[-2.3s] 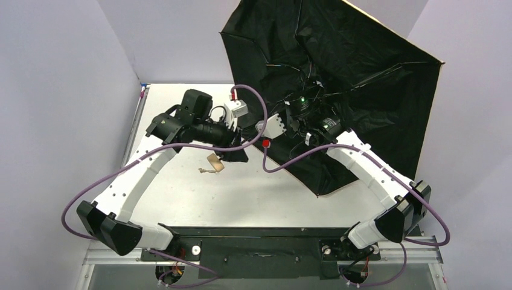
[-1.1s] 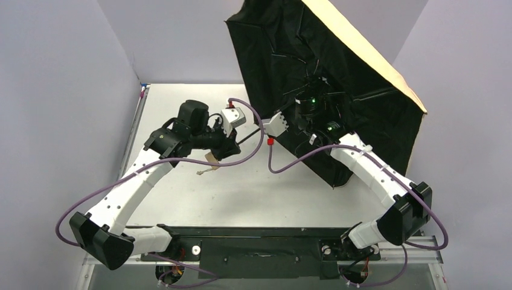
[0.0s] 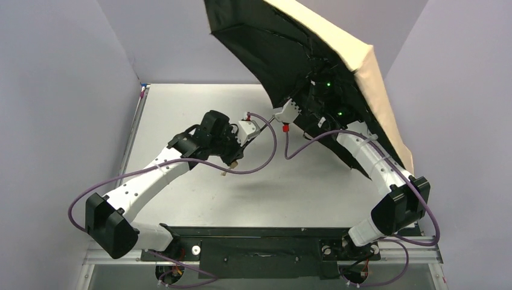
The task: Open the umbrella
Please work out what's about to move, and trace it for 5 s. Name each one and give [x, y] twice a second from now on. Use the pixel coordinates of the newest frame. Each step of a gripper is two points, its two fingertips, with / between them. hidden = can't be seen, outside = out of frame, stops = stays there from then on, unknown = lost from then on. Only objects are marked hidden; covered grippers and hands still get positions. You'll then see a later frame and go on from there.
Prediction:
beige umbrella with black lining: [317, 75] [306, 75] [307, 74] [306, 75] [305, 72] [304, 69] [302, 66] [303, 69] [296, 86] [288, 83] [272, 83]
robot's left gripper: [241, 157]/[241, 157] [242, 154]/[243, 155] [243, 150]/[244, 150] [246, 151]/[246, 151] [248, 151]/[249, 152] [249, 146]/[250, 146] [248, 143]/[248, 143] [246, 145]/[246, 145] [245, 160]/[245, 161] [248, 160]/[248, 160] [243, 156]/[243, 157]
robot's right gripper: [297, 74]/[296, 73] [301, 72]/[301, 70] [303, 66]/[302, 65] [306, 69]/[305, 67] [307, 72]/[306, 70] [306, 64]/[305, 62] [304, 57]/[302, 54] [307, 60]/[306, 57] [307, 72]/[302, 64] [299, 101]/[293, 93] [302, 118]/[302, 102]

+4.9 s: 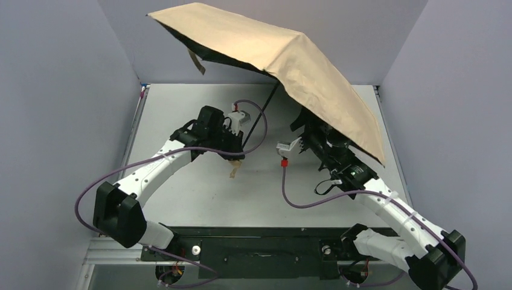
beige umbrella with black lining: [274, 82] [263, 95] [226, 98] [246, 106] [243, 104] [256, 79] [268, 58] [272, 59] [284, 64] [289, 66] [293, 67]
robot's left gripper: [244, 156]/[244, 156] [244, 169]/[244, 169] [235, 171]/[236, 171] [244, 184]/[245, 184] [236, 178]/[236, 178] [239, 172]/[240, 172] [250, 141]/[250, 141] [253, 142]/[253, 142] [258, 148]/[258, 149] [258, 153]/[259, 153] [256, 155]/[256, 155]
robot's right gripper: [302, 114]/[300, 100] [297, 158]/[305, 137] [305, 185]/[310, 163] [318, 194]/[326, 173] [322, 193]/[329, 174] [313, 190]/[322, 170] [277, 147]/[295, 133] [271, 92]/[287, 94] [274, 60]/[282, 66] [278, 63]/[280, 65] [280, 55]/[281, 56]

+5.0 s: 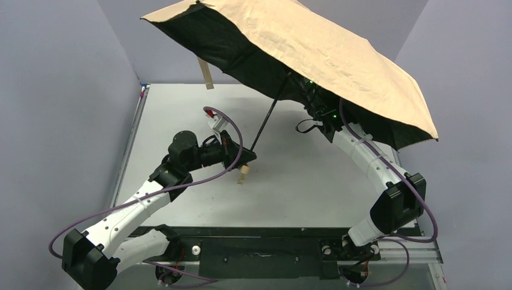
beige umbrella with black lining: [293, 67] [282, 61] [277, 51] [355, 43] [368, 55] [331, 66] [310, 73] [301, 75] [303, 68] [305, 62] [313, 60]
robot's left gripper: [256, 155]/[256, 155] [254, 149]/[254, 150] [253, 142]/[253, 143] [258, 163]/[258, 163] [247, 140]/[257, 153] [256, 124]/[270, 135] [271, 164]/[274, 167] [273, 167]/[273, 167] [275, 159]/[275, 159] [275, 152]/[275, 152] [275, 150]/[275, 151]
robot's right gripper: [280, 55]/[280, 55] [271, 46]/[272, 46] [268, 34]/[268, 34] outside outside [304, 43]/[305, 43] [294, 51]/[295, 52] [289, 53]/[290, 53] [300, 44]/[300, 44] [302, 35]/[304, 36] [312, 29]/[313, 31]

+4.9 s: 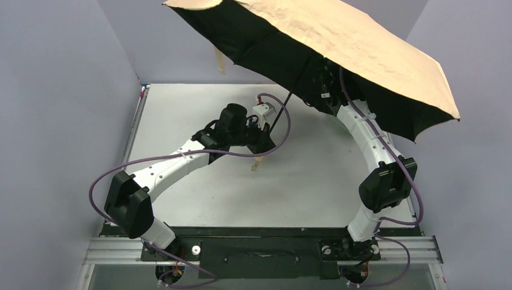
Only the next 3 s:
beige umbrella with black lining: [314, 58] [306, 75] [279, 61] [280, 72] [266, 88] [262, 101] [263, 104]
robot's left gripper: [275, 151]/[275, 151] [270, 155]/[270, 155] [265, 146]/[265, 146] [261, 156]/[261, 156] [255, 156]/[258, 158] [239, 155]/[251, 167] [207, 161]/[222, 178]
robot's right gripper: [313, 29]/[314, 31] [306, 45]/[309, 46] [280, 67]/[284, 68] [266, 70]/[267, 70] [266, 85]/[266, 85] [267, 107]/[267, 107] [282, 135]/[286, 132]

